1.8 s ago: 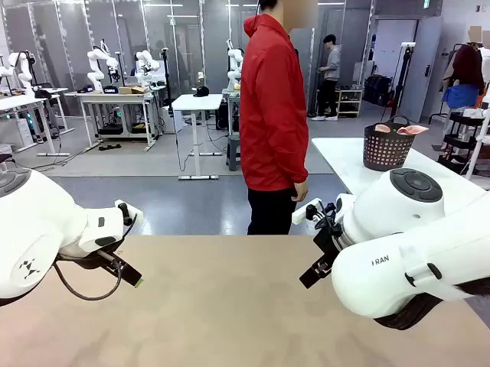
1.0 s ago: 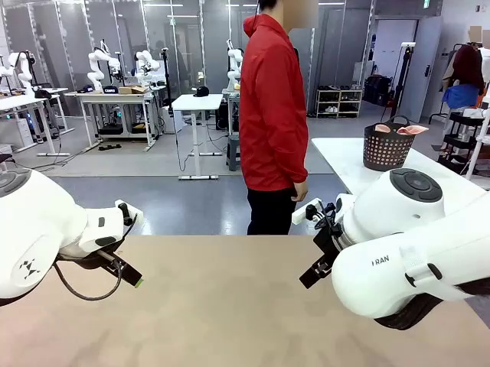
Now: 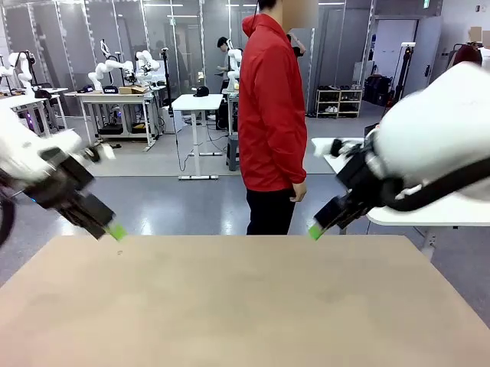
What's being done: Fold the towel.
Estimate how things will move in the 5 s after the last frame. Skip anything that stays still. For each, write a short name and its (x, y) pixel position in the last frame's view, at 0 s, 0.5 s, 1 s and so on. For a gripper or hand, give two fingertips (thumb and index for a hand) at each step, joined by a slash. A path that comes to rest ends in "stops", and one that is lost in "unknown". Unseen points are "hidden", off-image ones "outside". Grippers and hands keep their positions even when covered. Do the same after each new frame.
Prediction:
black perforated basket: (387, 147) (387, 147) (387, 147) (387, 147) (387, 147) (387, 147) (383, 146) (369, 149) (324, 175) (303, 186) (342, 212)
pink towel: (393, 142) (393, 142) (393, 142) (393, 142) (393, 142) (393, 142) (388, 144) (370, 151) (320, 173) (300, 181) (338, 203)
hand on the left: (305, 196)/(295, 201) (305, 196)/(295, 201) (305, 196)/(295, 201) (310, 190)/(301, 195) (336, 164)/(332, 171) (364, 138)/(367, 149) (377, 128)/(383, 145) (348, 143)/(354, 158) (290, 155)/(296, 172) (269, 154)/(270, 173) (305, 170)/(303, 189)
hand on the right: outside outside outside outside outside outside outside outside (310, 160)/(316, 165) (310, 156)/(319, 161) (343, 178)/(351, 180)
robot's left gripper: (118, 235)/(101, 234) outside outside outside stops
robot's right gripper: (341, 228)/(316, 235) (436, 227)/(429, 211) outside outside outside stops

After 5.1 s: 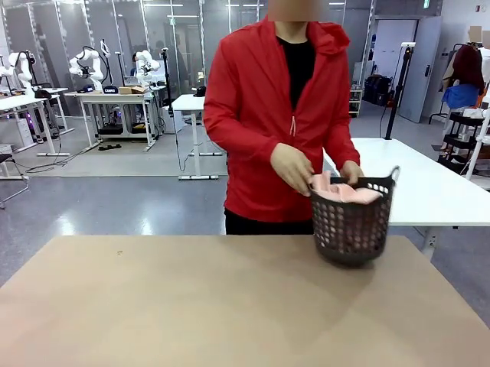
black perforated basket: (352, 218) (356, 223) (360, 227) stops
pink towel: (348, 208) (354, 213) (360, 218) (295, 125) (196, 241) (209, 280) (207, 279) (218, 255) (220, 249) (220, 248) (215, 249)
hand on the left: (314, 174)/(312, 193) (336, 181)/(333, 200) (357, 187)/(354, 207) (253, 122)/(256, 145) (202, 200)/(186, 218) (207, 230)/(196, 245) (191, 232)/(180, 243) (188, 195)/(182, 206) (173, 184)/(167, 193) (155, 178)/(149, 186) (136, 181)/(136, 190)
hand on the right: (351, 183)/(360, 184) (360, 188)/(369, 190) (369, 192)/(378, 196) (379, 203)/(384, 199) (387, 185)/(402, 193) (234, 196)/(238, 208) (242, 223)/(247, 230) (269, 167)/(266, 180) (282, 163)/(279, 175) (291, 171)/(289, 180) (296, 183)/(293, 196)

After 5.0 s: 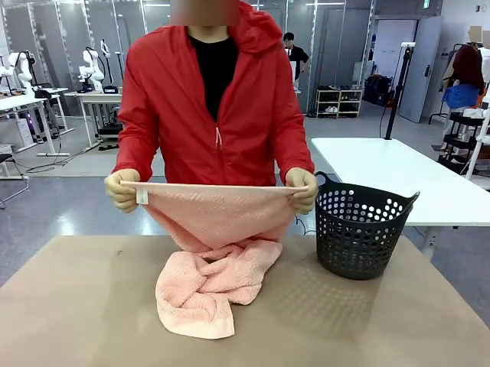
pink towel: (215, 249) (217, 235) (223, 233) (230, 231) (234, 231) (235, 231) (236, 231) (235, 228) (234, 226) stops
hand on the left: (136, 181)/(136, 190) (125, 164)/(122, 173) (134, 157)/(130, 166) (141, 151)/(137, 160) (145, 150)/(140, 159) (147, 151)/(141, 161) (148, 150)/(141, 162) (145, 146)/(139, 157) (143, 143)/(137, 154) stops
hand on the right: (296, 183)/(293, 196) (302, 163)/(303, 174) (308, 157)/(309, 168) (317, 155)/(318, 166) (323, 155)/(325, 166) (326, 154)/(329, 166) (330, 153)/(333, 164) (331, 150)/(334, 161) (332, 147)/(335, 159) stops
robot's left gripper: outside outside outside outside outside outside/(18, 150) outside/(22, 150) (64, 164)/(75, 125) (108, 162)/(121, 127) (137, 165)/(150, 134) (155, 170)/(165, 142)
robot's right gripper: outside outside outside outside (457, 127)/(468, 165) (423, 137)/(434, 176) (422, 134)/(435, 173) (389, 127)/(395, 165) (350, 118)/(353, 154) (321, 132)/(324, 164) (310, 142)/(314, 173)

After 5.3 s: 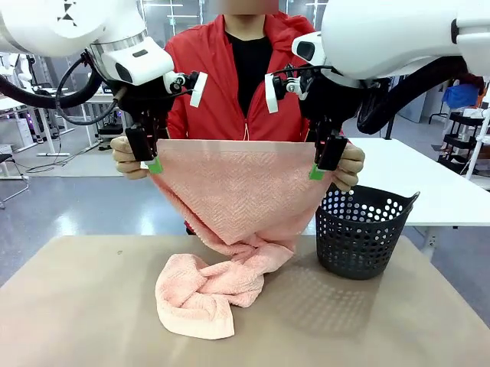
pink towel: (234, 223) (234, 223) (234, 223) (232, 225) (228, 227) (228, 226) (236, 198) (242, 174) (242, 163) (243, 159) (237, 192)
hand on the left: (139, 139)/(136, 151) (139, 138)/(136, 149) (140, 138)/(137, 148) (147, 163)/(142, 175) (184, 246)/(173, 264) (189, 265)/(176, 271) (192, 223)/(182, 231) (177, 189)/(172, 199) (194, 193)/(191, 203) (235, 206)/(226, 217) (218, 223)/(208, 234)
hand on the right: (335, 144)/(337, 155) (335, 143)/(336, 154) (334, 143)/(335, 153) (324, 164)/(324, 174) (279, 238)/(281, 245) (273, 241)/(280, 247) (276, 165)/(283, 172) (280, 94)/(290, 98) (263, 61)/(272, 66) (250, 65)/(257, 75) (260, 124)/(265, 135)
robot's left gripper: (161, 170)/(167, 152) (163, 172)/(168, 158) (166, 166)/(166, 165) stops
robot's right gripper: (308, 155)/(312, 177) (310, 161)/(312, 174) (311, 167)/(311, 170) stops

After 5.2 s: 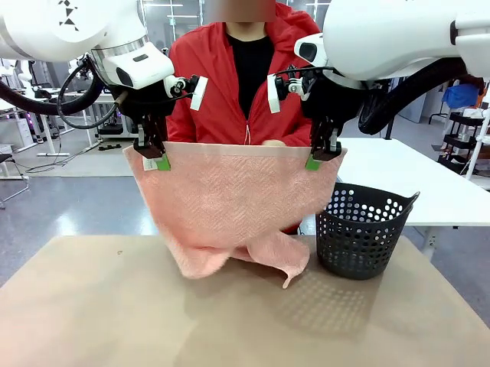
pink towel: (234, 205) (232, 220) (231, 222) (232, 222) (235, 216) (236, 195) (230, 197) (235, 207) (237, 213) stops
hand on the left: (211, 229)/(201, 241) (183, 243)/(170, 256) (173, 246)/(159, 258) (169, 238)/(156, 249) (172, 178)/(162, 187) (157, 74)/(151, 83) (145, 105)/(141, 115) (141, 119)/(136, 133) (137, 135)/(137, 152) (136, 137)/(141, 154) (136, 136)/(141, 152)
hand on the right: (263, 147)/(268, 160) (260, 203)/(265, 216) (261, 226)/(268, 238) (267, 231)/(274, 242) (284, 181)/(286, 192) (278, 77)/(278, 88) (283, 105)/(281, 112) (315, 117)/(319, 130) (331, 140)/(338, 157) (330, 142)/(332, 159) (332, 142)/(333, 158)

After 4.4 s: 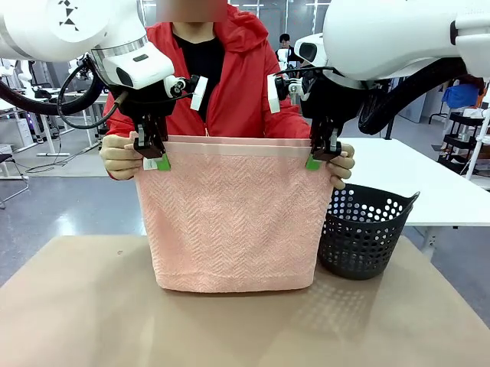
pink towel: (235, 213) (235, 213) (237, 212) (237, 207) (237, 206) (235, 205) (233, 205) (232, 206) (231, 207) (230, 208) (230, 203)
hand on the left: (136, 138)/(141, 154) (136, 137)/(141, 153) (138, 133)/(144, 150) (141, 128)/(144, 141) (106, 119)/(142, 137) (116, 122)/(139, 137) (127, 125)/(135, 136) (140, 147)/(142, 159) (154, 175)/(151, 187) (168, 203)/(161, 215) (178, 211)/(172, 222)
hand on the right: (330, 141)/(332, 159) (331, 142)/(332, 158) (336, 140)/(337, 156) (336, 135)/(329, 144) (338, 131)/(333, 144) (337, 127)/(333, 140) (336, 124)/(334, 136) (322, 155)/(322, 167) (305, 194)/(307, 206) (287, 233)/(292, 245) (288, 228)/(293, 240)
robot's left gripper: (166, 169)/(167, 168) (165, 171)/(168, 165) (160, 168)/(168, 143) (152, 136)/(159, 107) (153, 142)/(160, 109) (166, 150)/(172, 120) (172, 160)/(173, 155) (170, 156)/(170, 155) stops
robot's right gripper: (310, 168)/(310, 169) (310, 167)/(310, 169) (312, 144)/(315, 173) (320, 103)/(323, 140) (315, 110)/(318, 147) (308, 121)/(311, 155) (306, 148)/(307, 158) (306, 152)/(306, 153) stops

